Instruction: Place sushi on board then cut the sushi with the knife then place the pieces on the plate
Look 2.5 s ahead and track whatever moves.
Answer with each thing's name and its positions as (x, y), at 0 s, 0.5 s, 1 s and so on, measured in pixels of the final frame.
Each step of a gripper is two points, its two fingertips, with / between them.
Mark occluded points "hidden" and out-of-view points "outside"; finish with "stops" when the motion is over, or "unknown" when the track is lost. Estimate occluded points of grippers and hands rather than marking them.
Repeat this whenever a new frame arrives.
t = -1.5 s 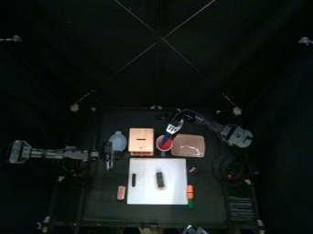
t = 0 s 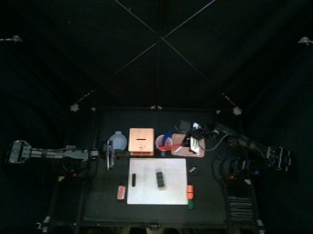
red plastic knife: (172, 147) (168, 154) (164, 160) (164, 162) (162, 166) (161, 168)
robot's left gripper: (127, 154)/(127, 154) (127, 155)/(127, 156) (132, 157)/(131, 167) (142, 157)/(141, 169) (149, 158)/(148, 170) (151, 159)/(150, 170)
robot's right gripper: (183, 143)/(183, 142) (181, 156)/(181, 155) (178, 161)/(178, 160) (177, 164)/(177, 163) (176, 168)/(176, 166) (175, 169)/(175, 168)

